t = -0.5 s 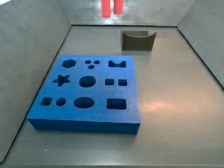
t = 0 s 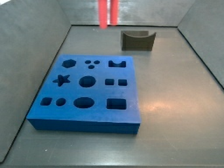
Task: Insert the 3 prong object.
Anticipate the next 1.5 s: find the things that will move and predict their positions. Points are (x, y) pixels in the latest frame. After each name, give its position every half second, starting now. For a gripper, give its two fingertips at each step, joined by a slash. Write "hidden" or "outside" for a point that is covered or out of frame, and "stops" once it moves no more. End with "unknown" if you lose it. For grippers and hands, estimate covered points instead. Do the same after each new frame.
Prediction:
red three-prong peg: (107, 6) (96, 24) (96, 40) (92, 44)
robot gripper: outside (84, 24)/(109, 21) (86, 41)/(109, 37) (83, 46)/(105, 42)

